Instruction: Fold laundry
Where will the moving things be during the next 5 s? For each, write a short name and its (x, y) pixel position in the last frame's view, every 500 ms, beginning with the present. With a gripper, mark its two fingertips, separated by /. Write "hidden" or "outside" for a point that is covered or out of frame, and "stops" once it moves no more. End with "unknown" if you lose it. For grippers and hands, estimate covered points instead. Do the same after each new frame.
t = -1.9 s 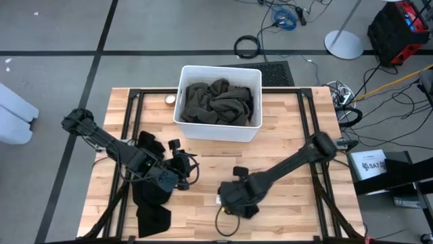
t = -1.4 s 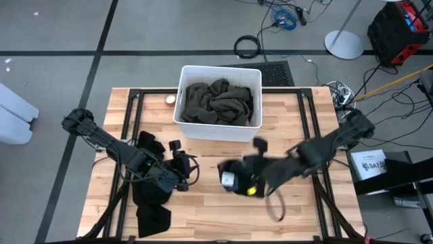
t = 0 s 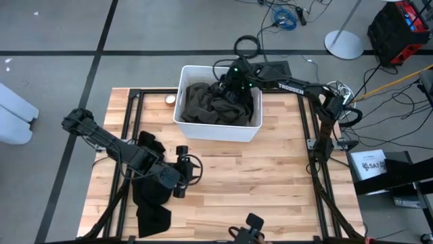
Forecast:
small black garment with tag: (234, 92) (231, 89) (233, 89) (239, 92) (245, 94) (251, 94) (256, 88) stops
white laundry basket: (219, 104) (219, 104) (219, 104) (221, 104) (223, 104) (226, 104) (235, 102) stops
dark gray clothes: (216, 104) (216, 104) (217, 104) (218, 105) (220, 105) (223, 105) (231, 103) stops
robot's left gripper: (200, 167)/(199, 176) (201, 169)/(201, 178) (201, 169)/(201, 178) (201, 171)/(200, 179) (200, 175)/(199, 184) (200, 175)/(199, 184) (199, 175)/(198, 184) (200, 175)/(199, 184) (193, 179)/(192, 188) (172, 195)/(172, 203) (160, 193)/(160, 201)
robot's right gripper: (228, 89)/(229, 87) (231, 84)/(235, 77) (233, 81)/(233, 79) (241, 100)/(241, 100) (260, 89)/(260, 89) (262, 80)/(262, 80) (267, 78)/(267, 78) (263, 81)/(265, 78) (257, 92)/(263, 83) (252, 160)/(253, 149) (237, 199)/(237, 187)

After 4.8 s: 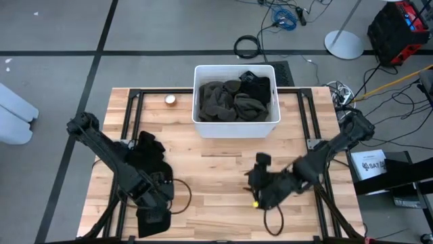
black shirt: (152, 185) (158, 186) (164, 187) (181, 192) (201, 201) (201, 205) (201, 204) (208, 197) (219, 169) (207, 157) (209, 172)
robot's left gripper: (165, 198)/(164, 206) (157, 187)/(156, 195) (165, 189)/(165, 190) (185, 187)/(185, 188) (186, 189)/(186, 190) (187, 189)/(187, 191) (187, 189)/(187, 190) (186, 188)/(186, 190) (186, 151)/(186, 152) (180, 165)/(180, 167) (177, 197)/(177, 198)
robot's right gripper: (245, 186)/(245, 174) (237, 202)/(237, 191) (236, 200)/(237, 189) (237, 197)/(237, 186) (230, 199)/(230, 188) (234, 202)/(234, 192) (230, 200)/(230, 196) (237, 178)/(237, 178) (258, 123)/(258, 123) (266, 171)/(266, 171) (280, 210)/(280, 209)

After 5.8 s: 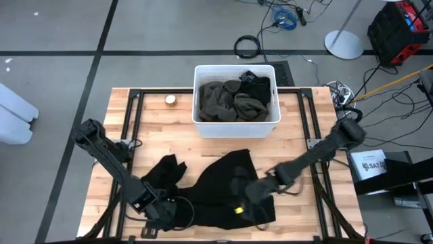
black shirt: (211, 195) (211, 195) (212, 194) (215, 191) (236, 189) (252, 188) (252, 188) (252, 188) (246, 186) (235, 197) (233, 200)
robot's left gripper: (161, 217)/(159, 226) (169, 210)/(166, 219) (171, 208)/(168, 217) (171, 206)/(169, 216) (174, 199)/(173, 208) (176, 196)/(175, 205) stops
robot's right gripper: (226, 205)/(225, 192) (200, 189)/(199, 178) (196, 192)/(194, 182) (201, 182)/(201, 181) (238, 186)/(238, 186) (251, 196)/(251, 189) (240, 202)/(239, 191) (250, 193)/(249, 192) (243, 177)/(243, 177) (256, 208)/(256, 208) (264, 208)/(265, 200)

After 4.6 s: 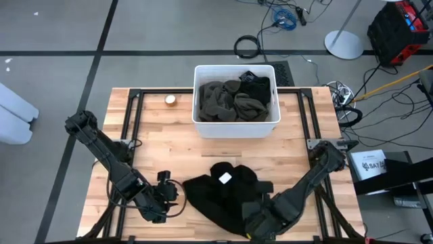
black shirt: (233, 200) (233, 200) (233, 200) (233, 200) (233, 200) (235, 201) (238, 202) (242, 203) (242, 203) (241, 200) (233, 176)
robot's left gripper: (178, 195)/(178, 204) (178, 196)/(177, 205) (178, 196)/(178, 205) (178, 196)/(178, 205) (178, 196)/(178, 205) (178, 196)/(178, 205) (195, 204)/(194, 214) (211, 207)/(210, 215) (215, 211)/(214, 219) (218, 214)/(218, 215) (201, 178)/(201, 179)
robot's right gripper: (257, 210)/(257, 208) (262, 212)/(263, 202) (239, 218)/(239, 208) (230, 220)/(229, 210) (228, 217)/(227, 210) (242, 217)/(242, 217) (269, 233)/(269, 233) (269, 231)/(269, 231) (267, 228)/(267, 228) (263, 224)/(263, 224) (246, 174)/(246, 174)

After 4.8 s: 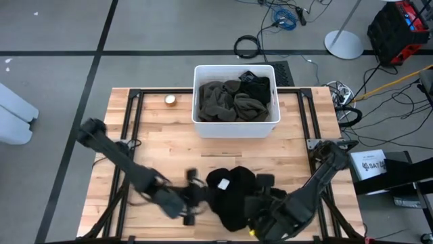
black shirt: (241, 197) (221, 146) (218, 154) (224, 168) (227, 176) (227, 178) (227, 178) (227, 178) (230, 173) stops
robot's left gripper: (213, 199)/(213, 200) (183, 130)/(183, 130) (184, 135)/(184, 135) (205, 195)/(205, 195) (212, 208)/(212, 208) (215, 221)/(215, 221) (217, 221)/(217, 222) (218, 218)/(217, 218) (204, 190)/(202, 197) (196, 175)/(193, 181) (196, 160)/(192, 165)
robot's right gripper: (250, 198)/(250, 198) (259, 122)/(259, 122) (252, 132)/(252, 132) (275, 196)/(275, 196) (274, 225)/(272, 216) (227, 222)/(224, 209) (225, 231)/(221, 218) (223, 220)/(222, 213) (255, 202)/(255, 202) (267, 206)/(267, 206) (267, 206)/(267, 206)

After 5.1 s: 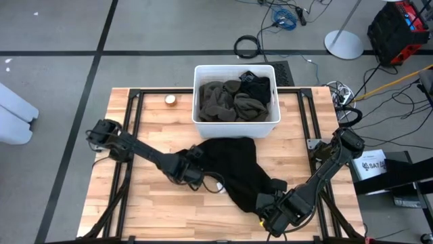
black shirt: (232, 171) (231, 171) (230, 170) (224, 166) (215, 160) (205, 154) (214, 180) (219, 185) (219, 177) stops
robot's left gripper: (195, 158)/(191, 163) (195, 152)/(192, 157) (191, 153)/(191, 154) (179, 153)/(179, 153) (150, 95)/(150, 95) (122, 114)/(122, 114) (168, 218)/(168, 218) (180, 221)/(180, 221) (180, 153)/(180, 153) (180, 156)/(180, 156) (173, 166)/(173, 167)
robot's right gripper: (267, 206)/(267, 206) (267, 206)/(267, 206) (258, 202)/(258, 202) (258, 178)/(258, 178) (297, 91)/(297, 91) (295, 110)/(295, 110) (266, 185)/(266, 185) (264, 208)/(264, 208) (266, 156)/(266, 156) (266, 159)/(266, 159) (264, 172)/(264, 171)

